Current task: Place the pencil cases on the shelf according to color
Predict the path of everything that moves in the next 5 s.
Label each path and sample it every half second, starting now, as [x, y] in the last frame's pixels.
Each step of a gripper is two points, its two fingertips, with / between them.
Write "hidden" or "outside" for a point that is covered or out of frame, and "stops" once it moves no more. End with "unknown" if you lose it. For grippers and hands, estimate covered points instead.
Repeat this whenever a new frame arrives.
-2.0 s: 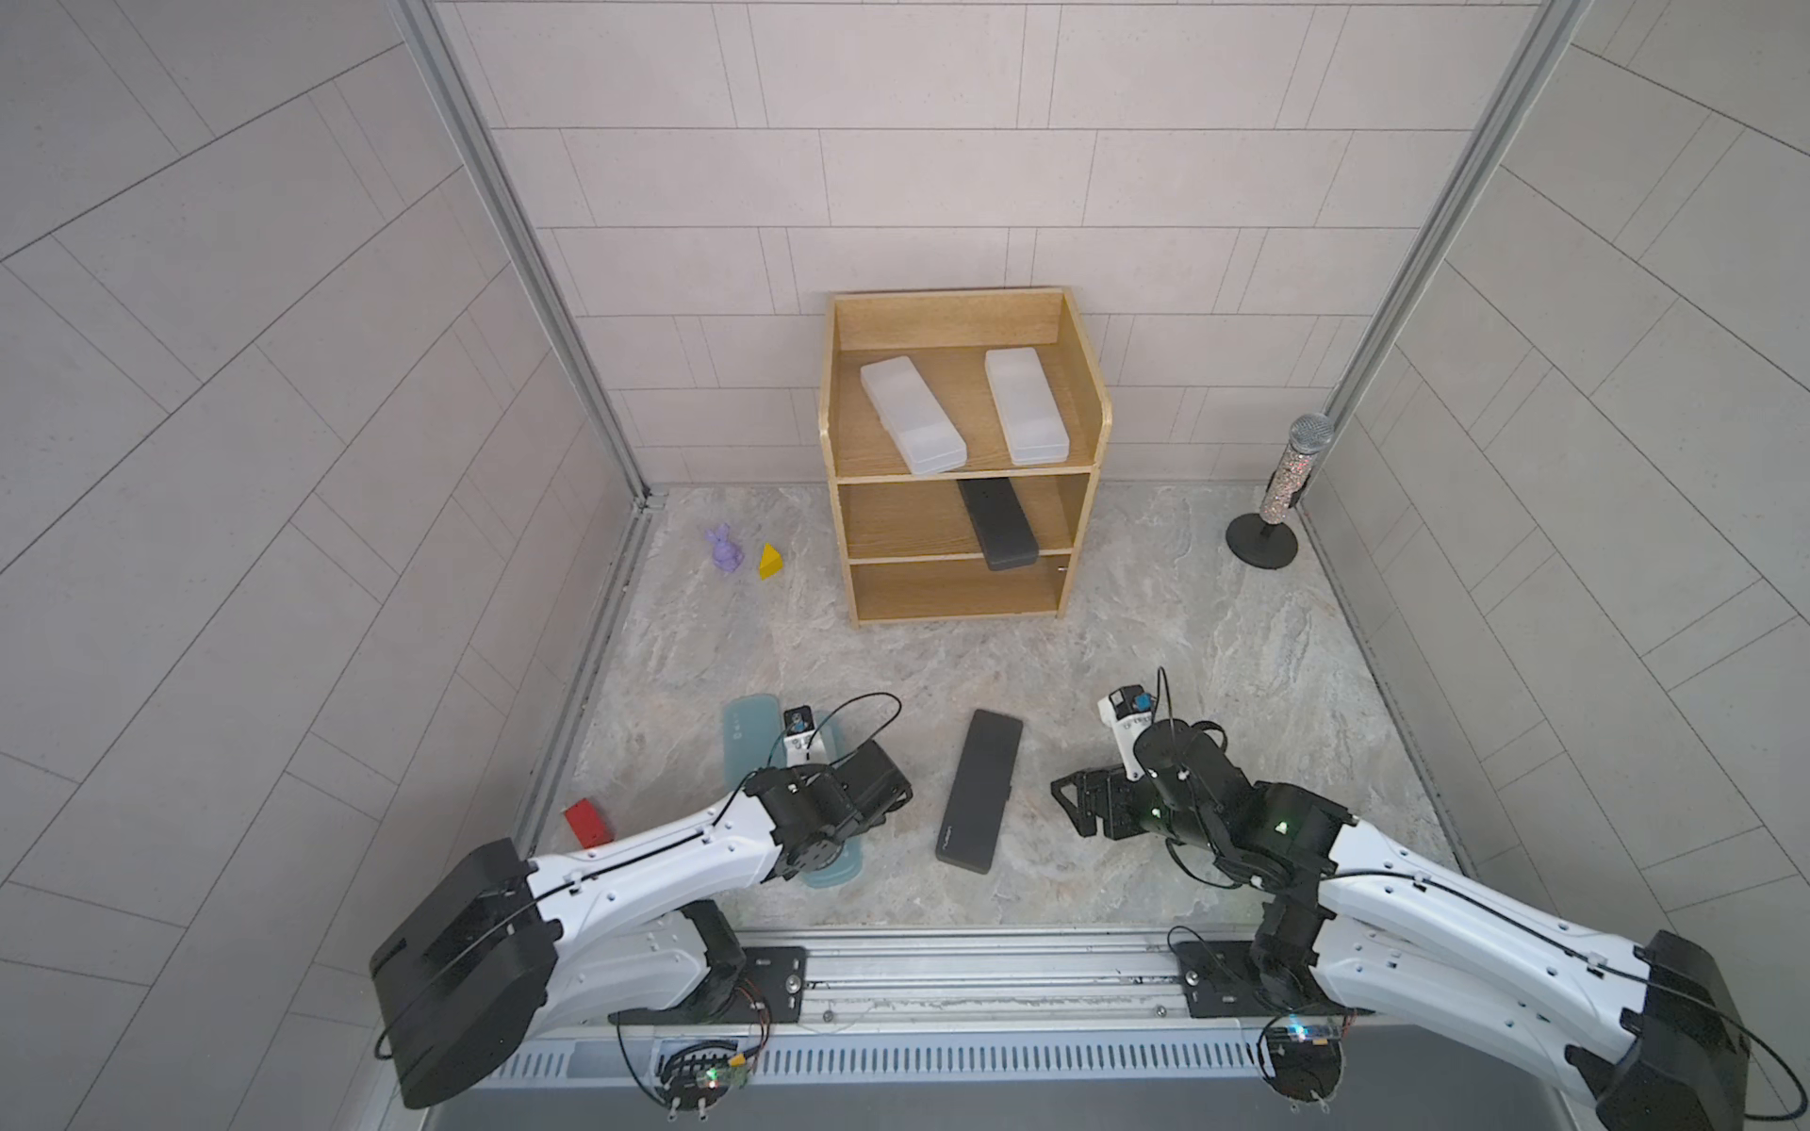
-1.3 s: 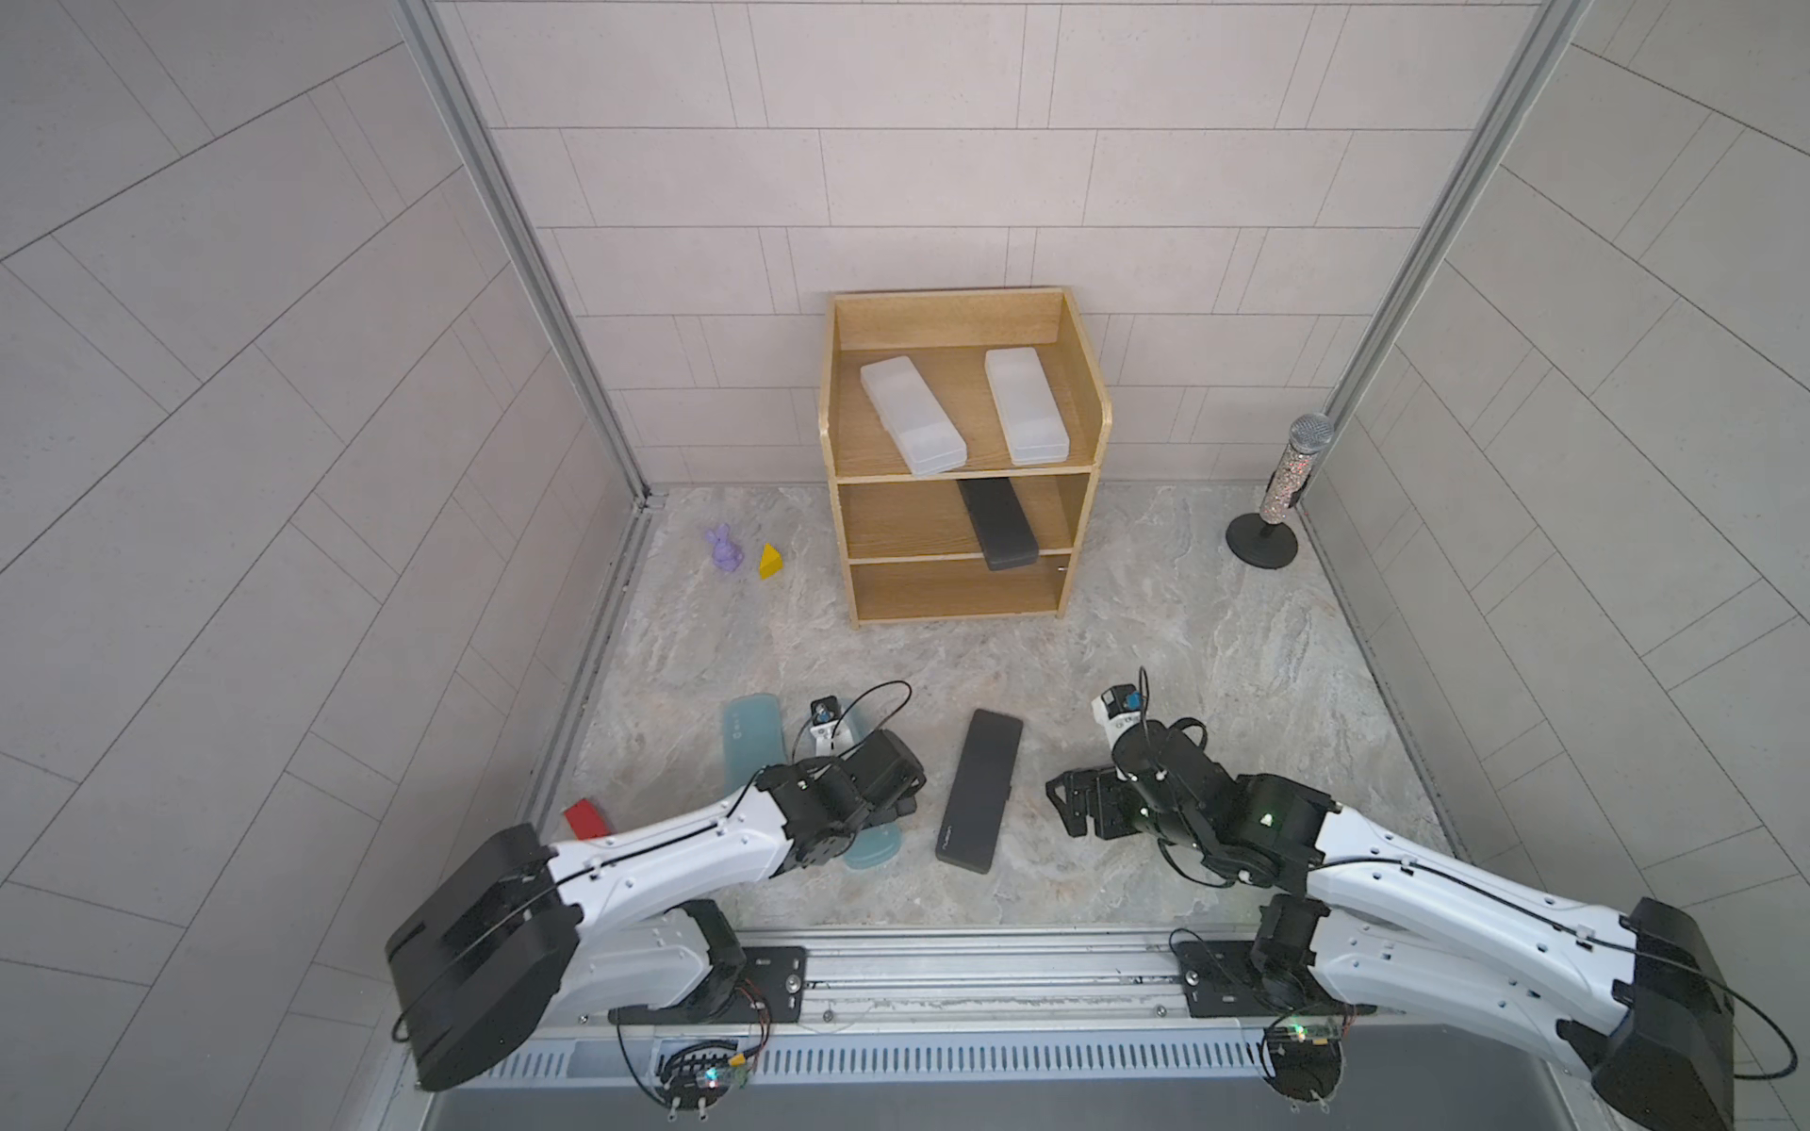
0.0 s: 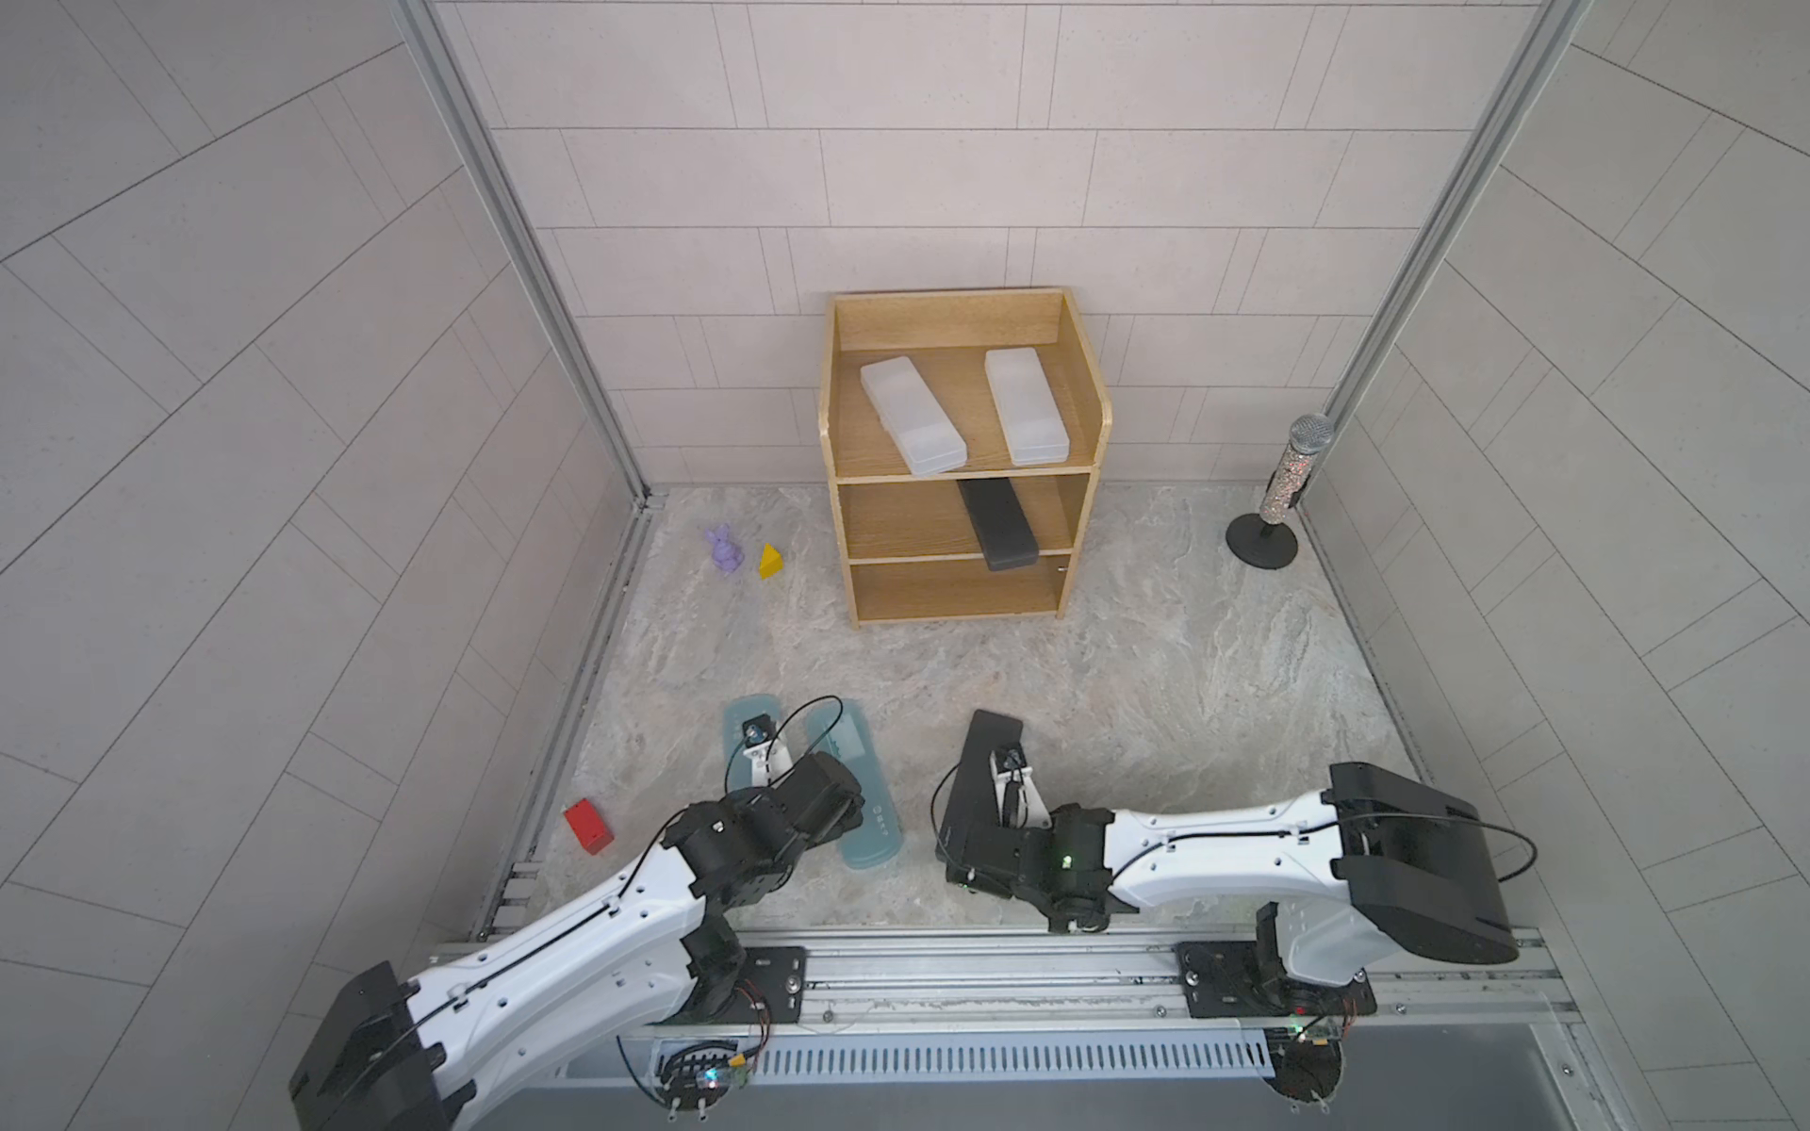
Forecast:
black pencil case: [978, 789] [978, 789] [985, 785] [997, 779] [1000, 778] [1001, 778] [1015, 779] [1012, 755] [976, 669] [934, 563] [919, 528]
left gripper: [840, 775]/[860, 817] [840, 765]/[860, 809] [835, 757]/[853, 806] [843, 754]/[860, 804] [846, 750]/[863, 801] [846, 751]/[863, 804] [846, 752]/[863, 806] [846, 749]/[863, 801] [844, 738]/[861, 789] [844, 726]/[860, 778] [851, 724]/[865, 778]
right gripper: [953, 837]/[947, 879] [963, 835]/[958, 878] [938, 843]/[929, 890] [967, 843]/[960, 889] [939, 828]/[933, 872] [936, 824]/[929, 867] [960, 834]/[952, 878] [992, 828]/[993, 877] [972, 740]/[980, 791] [922, 617]/[931, 668] [903, 567]/[912, 614]

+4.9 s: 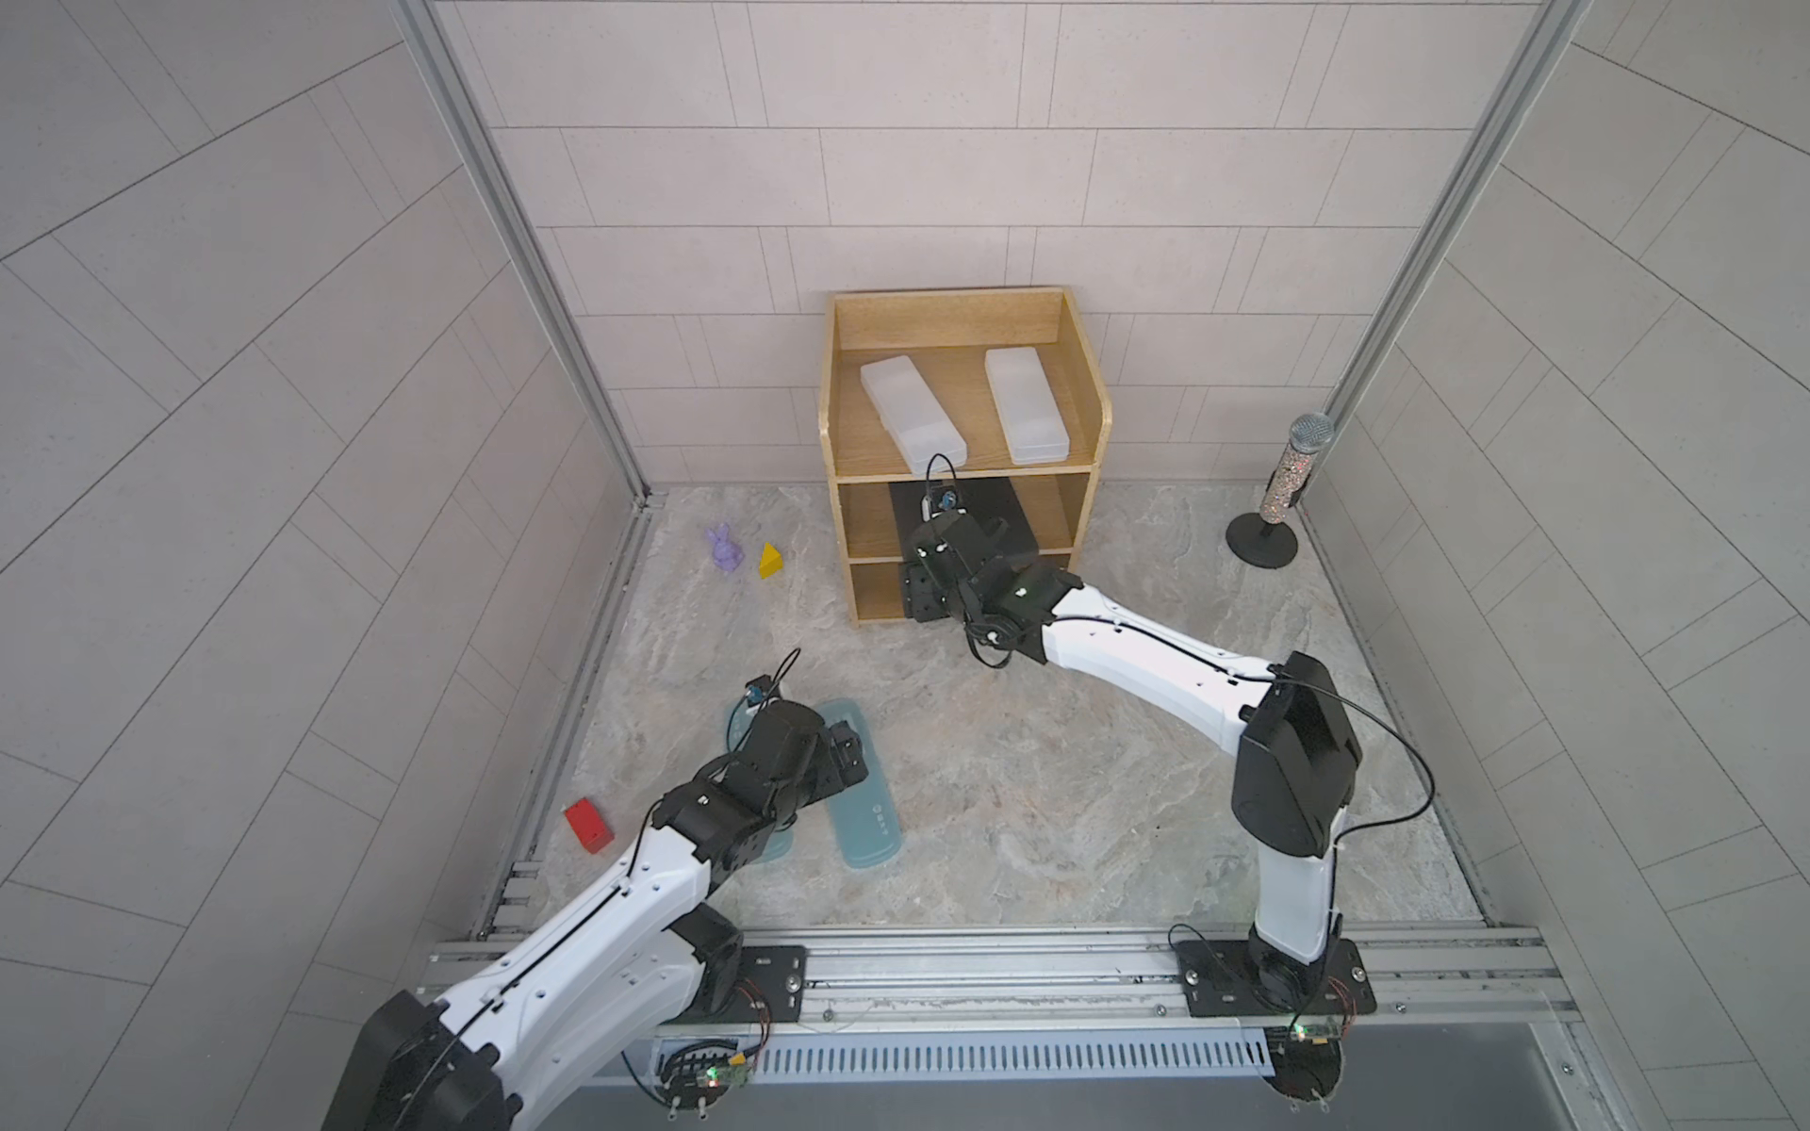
translucent blue pencil case: [857, 780] [857, 780] [857, 780] [857, 780] [857, 780] [970, 769] [981, 761] [981, 761] [981, 761] [981, 761] [997, 761]
translucent blue pencil case: [755, 778] [755, 778] [755, 778] [755, 778] [755, 778] [755, 778] [755, 778] [758, 778] [788, 765] stops
left gripper: [851, 724]/[865, 778] [851, 727]/[866, 781] [854, 733]/[868, 787] [856, 742]/[870, 796] [888, 761]/[899, 811] [1013, 744]/[1015, 795] [874, 715]/[879, 761] [795, 763]/[812, 803] [837, 748]/[854, 796] [843, 761]/[860, 812] [835, 744]/[853, 794]
right gripper: [905, 568]/[914, 616] [894, 558]/[902, 603] [899, 571]/[908, 620] [907, 653]/[922, 711] [1029, 744]/[1058, 811] [1092, 761]/[1123, 834] [1044, 780]/[1063, 843] [987, 786]/[1004, 840] [992, 771]/[1004, 825] [936, 774]/[948, 823] [953, 791]/[968, 839]

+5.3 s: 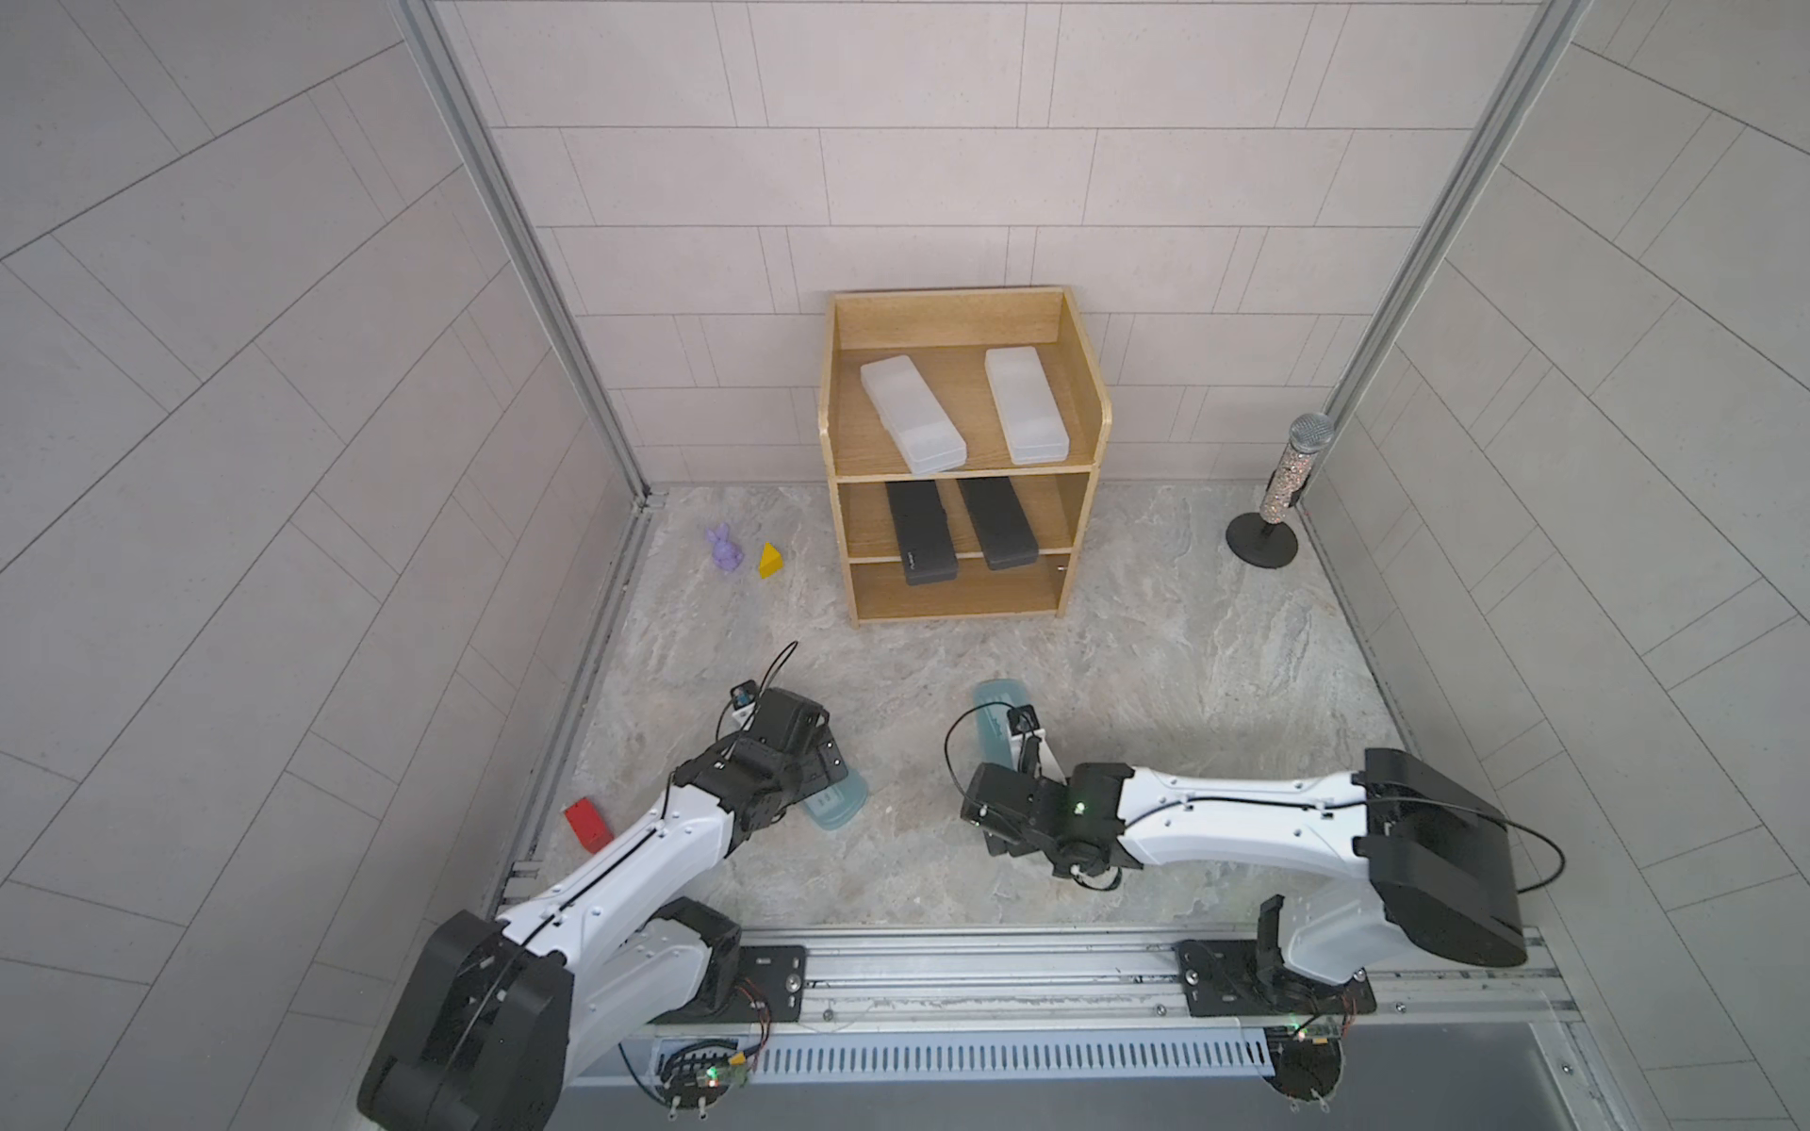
translucent blue pencil case: [1010, 761] [1010, 761] [1010, 761] [1007, 761] [1002, 756] [1033, 742] [1035, 670] [1022, 622] [1009, 595] stops
translucent blue pencil case: [803, 758] [835, 734] stops
left gripper: [829, 729]/[849, 778] [860, 703]/[877, 751] [842, 707]/[856, 757] [837, 717]/[851, 771] [835, 723]/[851, 777] [834, 721]/[851, 775] [845, 714]/[860, 766] stops
right gripper: [973, 803]/[990, 851] [1023, 806]/[1032, 857] [990, 798]/[1003, 851] [971, 813]/[985, 864] [968, 812]/[982, 861] [1006, 804]/[1021, 852] [1012, 717]/[1019, 765] [999, 659]/[1003, 705] [984, 626]/[987, 671] [986, 627]/[988, 674] [1013, 657]/[1019, 705]

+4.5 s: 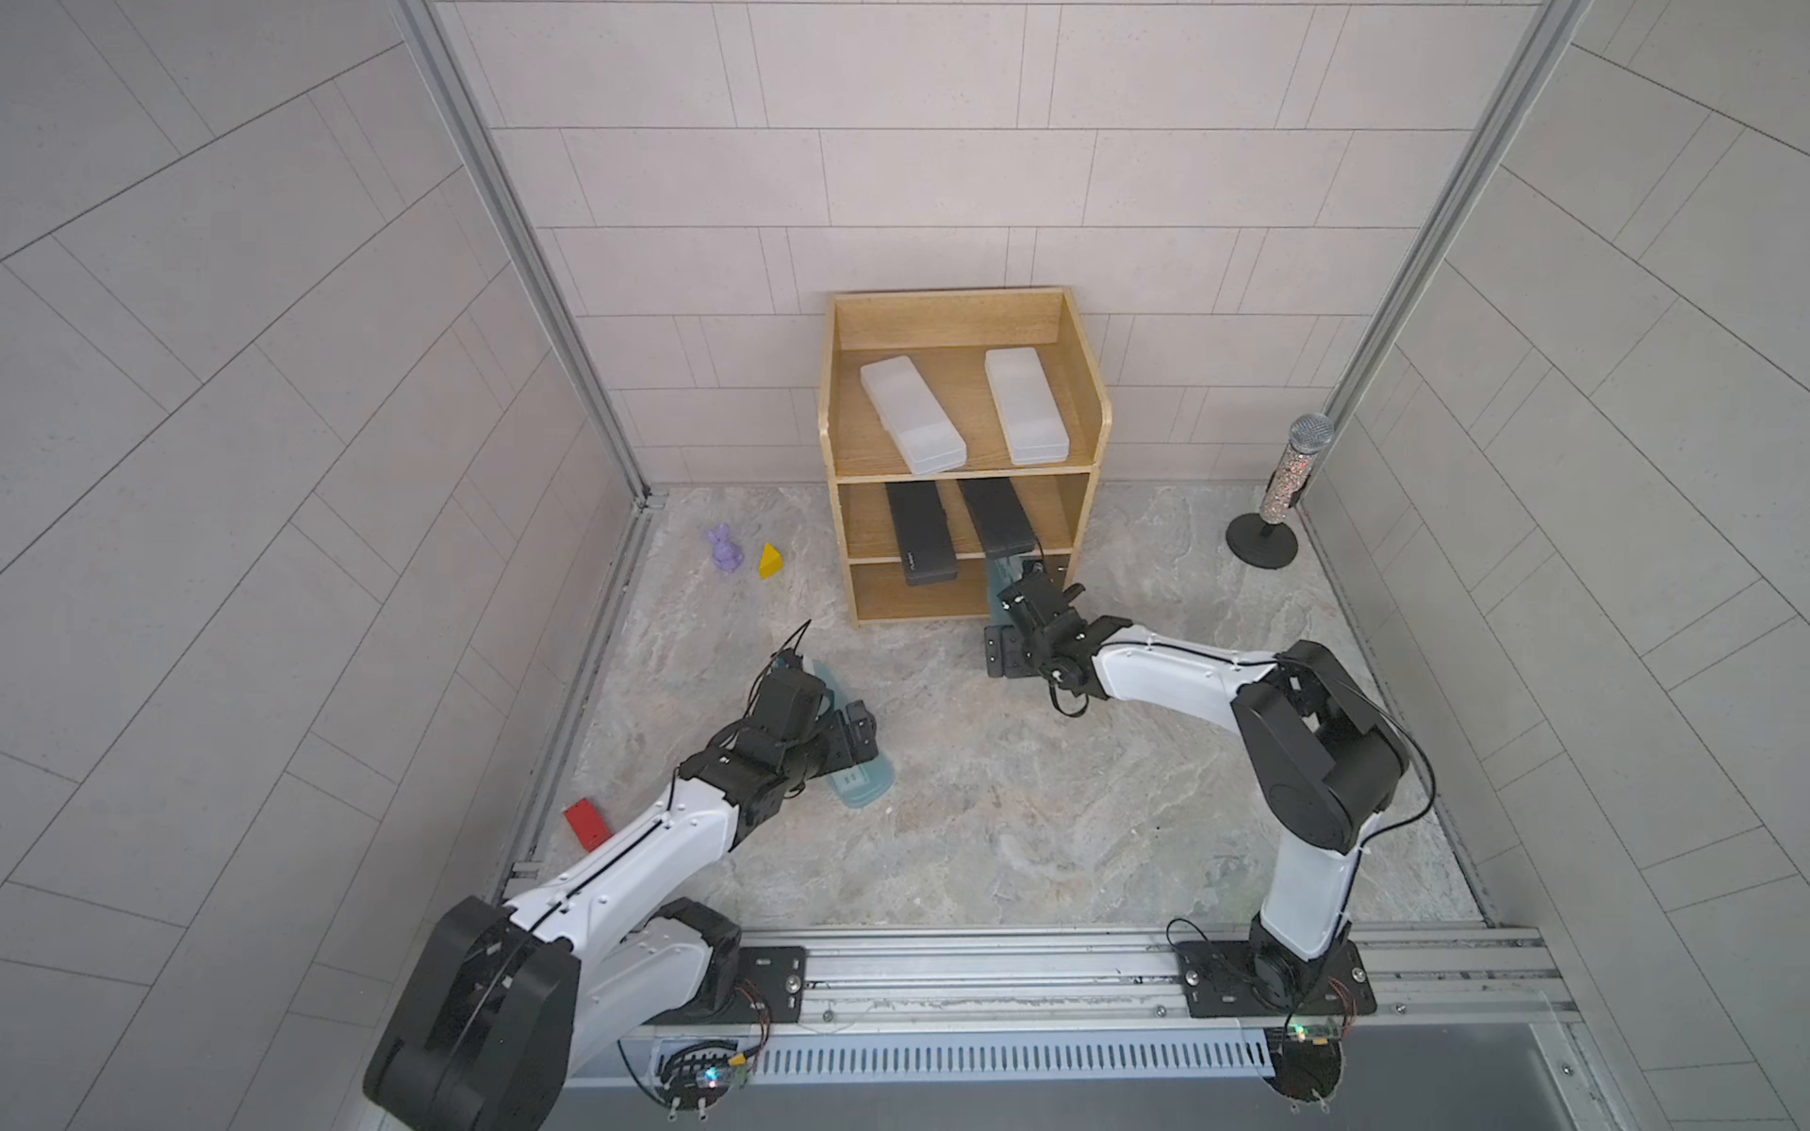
translucent blue pencil case: [840, 732] [840, 732] [840, 732] [845, 731] [862, 731] [871, 735] [869, 735] [868, 735] [868, 735] [914, 741] [928, 695]
left gripper: [863, 704]/[879, 755] [854, 710]/[868, 763] [834, 687]/[851, 738] [848, 678]/[865, 726] [868, 677]/[885, 726] [841, 687]/[860, 737] [777, 701]/[803, 747] [760, 706]/[790, 751] stops
right gripper: [987, 628]/[990, 676] [1015, 659]/[1021, 707] [998, 664]/[1007, 710] [1007, 679]/[1021, 726] [990, 698]/[1008, 746] [922, 726]/[940, 777] [849, 764]/[861, 815] [827, 779]/[840, 827] [823, 780]/[840, 826] [868, 792]/[877, 834] [899, 755]/[913, 800]

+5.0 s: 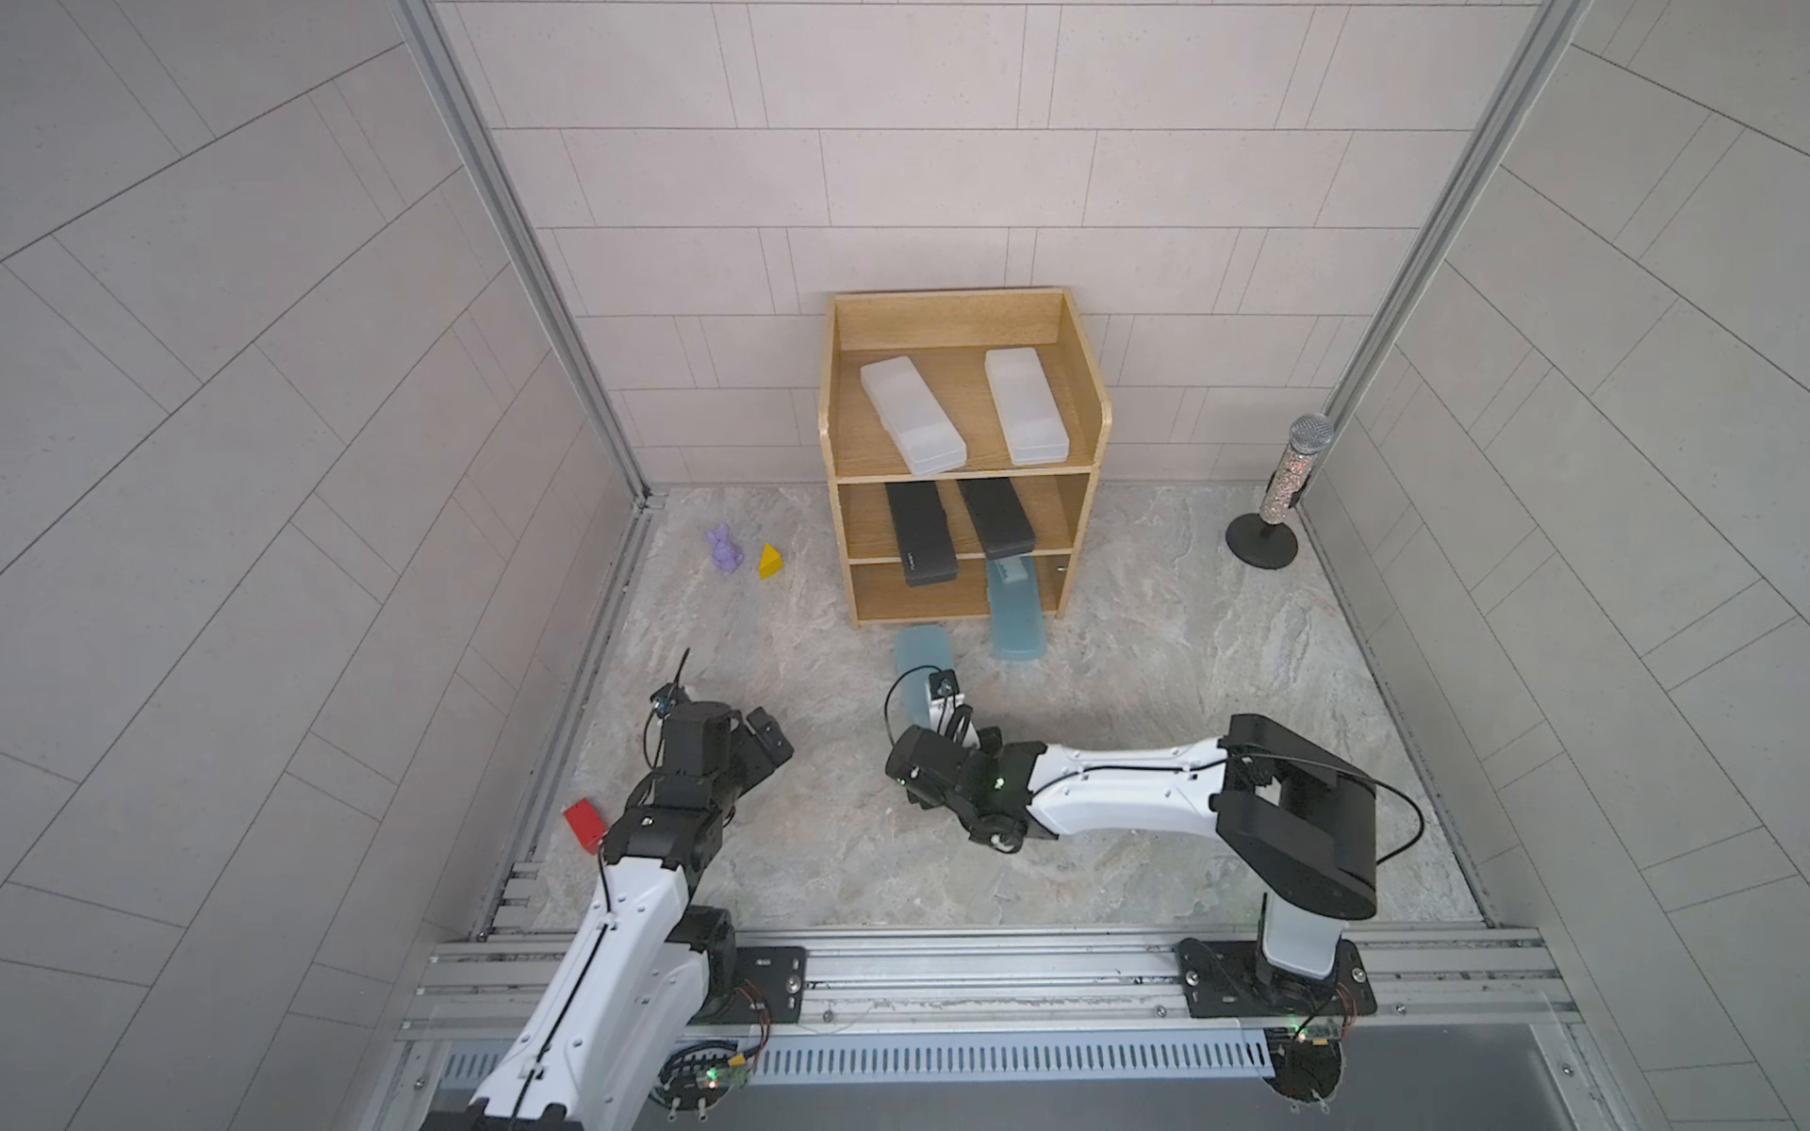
translucent blue pencil case: [928, 696] [913, 639] [906, 599] stops
left gripper: [761, 710]/[789, 755] [764, 708]/[793, 755] [769, 708]/[797, 755] [772, 709]/[799, 754] [773, 709]/[799, 754] [772, 708]/[798, 753] [766, 698]/[793, 742] [754, 690]/[787, 728] [718, 693]/[780, 705] [682, 695]/[772, 682] [670, 683]/[774, 662]
right gripper: [899, 755]/[914, 800] [882, 684]/[891, 728] [871, 636]/[876, 679] [872, 641]/[875, 685] [893, 670]/[898, 715] [932, 682]/[942, 730] [958, 683]/[970, 737] [995, 683]/[1017, 740] [1079, 675]/[1139, 721] [1163, 668]/[1261, 703] [1186, 657]/[1298, 684]

